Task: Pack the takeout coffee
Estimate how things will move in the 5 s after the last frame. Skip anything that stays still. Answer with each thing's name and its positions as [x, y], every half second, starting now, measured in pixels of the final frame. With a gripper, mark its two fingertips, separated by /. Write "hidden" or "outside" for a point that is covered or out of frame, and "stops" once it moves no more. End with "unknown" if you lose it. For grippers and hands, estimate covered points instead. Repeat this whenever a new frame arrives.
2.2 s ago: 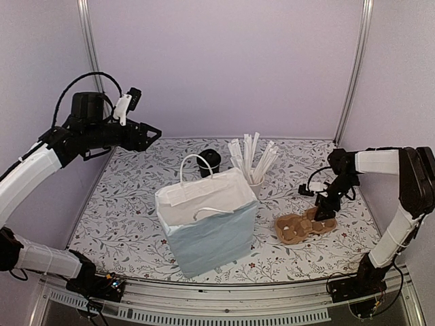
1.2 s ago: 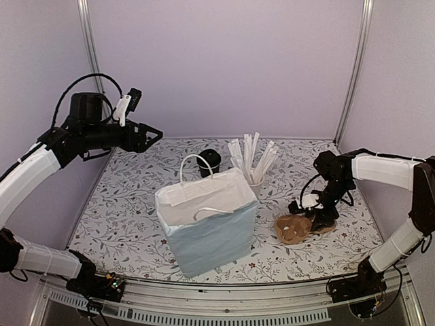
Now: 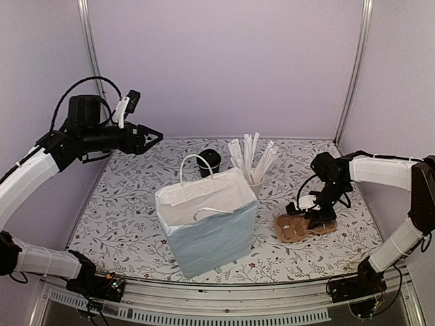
robot's left gripper: [148, 132]/[162, 136] [144, 135]/[156, 138] [132, 141]/[152, 145] [131, 144]/[142, 145] [132, 145]/[143, 146] [133, 145]/[144, 146] [134, 146]/[144, 147] [135, 146]/[145, 147] stops
robot's right gripper: [310, 227]/[307, 218] [305, 200]/[303, 189] [304, 196]/[306, 169] [307, 219]/[304, 204] [310, 226]/[307, 212] [307, 232]/[303, 219] [307, 231]/[304, 221] [305, 233]/[301, 222] [302, 230]/[300, 222] [301, 215]/[299, 206] [305, 230]/[302, 219]

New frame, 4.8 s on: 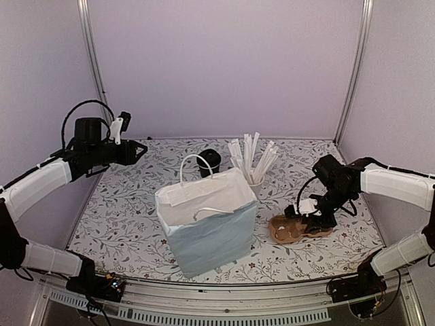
brown cardboard cup carrier: [300, 227] [300, 227] [300, 227] [300, 227] [300, 218] [287, 190] [257, 152] [223, 171] [203, 182] [205, 198] hidden
light blue paper bag: [207, 221] [207, 221] [207, 221] [207, 221] [207, 221] [207, 221] [207, 221] [207, 221] [207, 221] [212, 223] [220, 225]
robot's left gripper: [137, 148]/[147, 149] [138, 148]/[148, 149] [139, 148]/[148, 150] [140, 148]/[149, 150] [140, 149]/[150, 150] [143, 149]/[152, 152] [149, 151]/[158, 158] [143, 156]/[153, 163] stops
robot's right gripper: [306, 232]/[304, 223] [304, 230]/[302, 220] [305, 232]/[302, 220] [305, 232]/[302, 221] [304, 228]/[302, 220] [296, 181]/[295, 172] [276, 144]/[271, 131] [233, 182]/[225, 170] [209, 189]/[203, 179] [211, 204]/[206, 194] [227, 210]/[223, 201]

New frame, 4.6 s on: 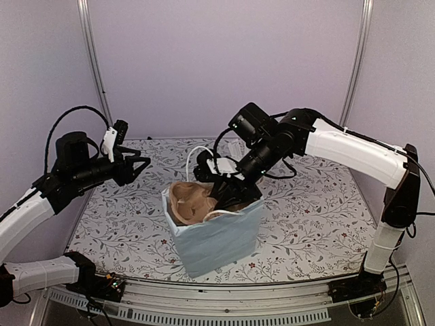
brown cardboard cup carrier: [207, 204] hidden hidden hidden hidden hidden hidden hidden hidden [231, 225] [226, 227]
light blue paper bag: [213, 223] [223, 225] [232, 227] [241, 229] [241, 229] [242, 228] [243, 228] [243, 227] [239, 220] [234, 215] [235, 231]
robot's left gripper: [140, 153]/[150, 160] [143, 156]/[152, 163] [144, 157]/[153, 164] [144, 158]/[153, 164] [144, 158]/[153, 164] [147, 159]/[156, 166] [194, 159]/[201, 174] [217, 179]/[223, 189] [227, 183]/[227, 183] [210, 175]/[210, 175] [233, 220]/[233, 220]
robot's right gripper: [216, 209]/[212, 200] [231, 209]/[227, 200] [242, 228]/[238, 220] [248, 243]/[245, 235] [248, 249]/[243, 236] [245, 239]/[237, 219] [247, 231]/[238, 208] [251, 229]/[238, 204] [263, 198]/[249, 170] [292, 167]/[288, 144] [298, 171]/[300, 153]

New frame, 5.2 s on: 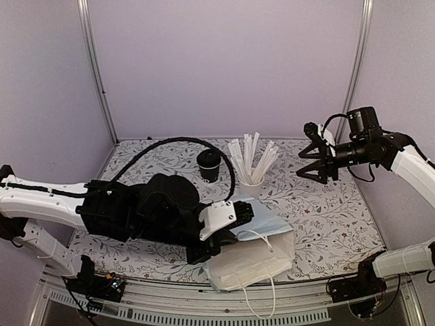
light blue paper bag: [246, 242] [241, 238] [205, 219] [170, 201] [136, 191] [133, 189] stops
robot's left gripper: [235, 240]/[235, 240] [231, 238]/[231, 238] [188, 184]/[188, 184] [143, 173]/[143, 173] [110, 166]/[110, 166] [82, 149]/[99, 146] [123, 117]/[131, 116] [201, 141]/[211, 146] [204, 142]/[218, 144] [201, 145]/[223, 149] [202, 149]/[221, 154]
robot's right gripper: [298, 173]/[300, 156] [297, 173]/[299, 156] [297, 173]/[299, 156] [286, 170]/[286, 153] [282, 172]/[282, 155] [285, 173]/[285, 155] [293, 175]/[296, 160] [295, 179]/[300, 165] stops

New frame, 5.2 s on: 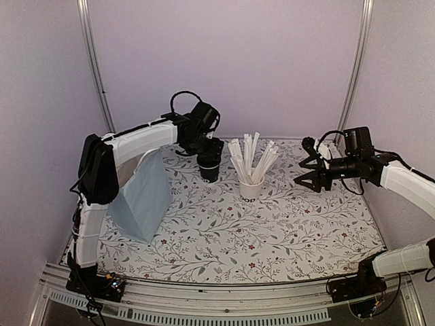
black lidded coffee cup: [209, 166] [209, 166] [209, 166] [209, 166] [209, 166] [208, 165] [208, 155] [233, 210] [257, 230] [263, 240] [260, 244]
robot's left gripper: [200, 151]/[219, 155] [202, 152]/[219, 156] [201, 147]/[221, 152] [200, 146]/[220, 152] [199, 152]/[218, 157] [200, 151]/[216, 156] [196, 134]/[217, 142] [221, 189]/[239, 207] [256, 213]/[269, 233] [261, 222]/[274, 241] [257, 223]/[271, 243]

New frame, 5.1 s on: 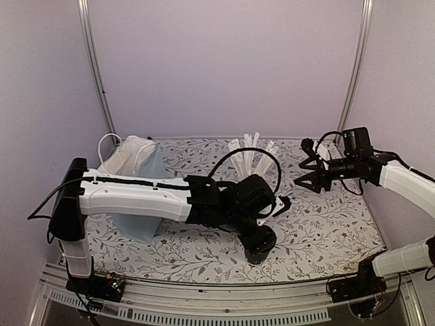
black lidded coffee cup: [259, 244] [258, 245] [258, 245] [258, 245] [258, 245] [258, 245] [258, 245] [259, 244] [268, 235] [281, 220] [288, 213]
robot's left gripper: [257, 223]/[271, 244] [242, 180]/[261, 204] [167, 102]/[198, 117] [131, 99]/[164, 106] [128, 98]/[162, 104] [130, 99]/[163, 106] [131, 100]/[164, 107] [129, 87]/[161, 92] [101, 118]/[128, 118] [89, 155]/[114, 152] [99, 157]/[114, 153]
robot's right gripper: [295, 181]/[300, 166] [294, 186]/[297, 171] [274, 223]/[263, 193] [265, 246]/[252, 221] [265, 251]/[252, 226] [264, 250]/[254, 228] [263, 251]/[253, 228] [263, 252]/[254, 230] [272, 241]/[264, 219] [289, 225]/[284, 202] [300, 213]/[298, 191]

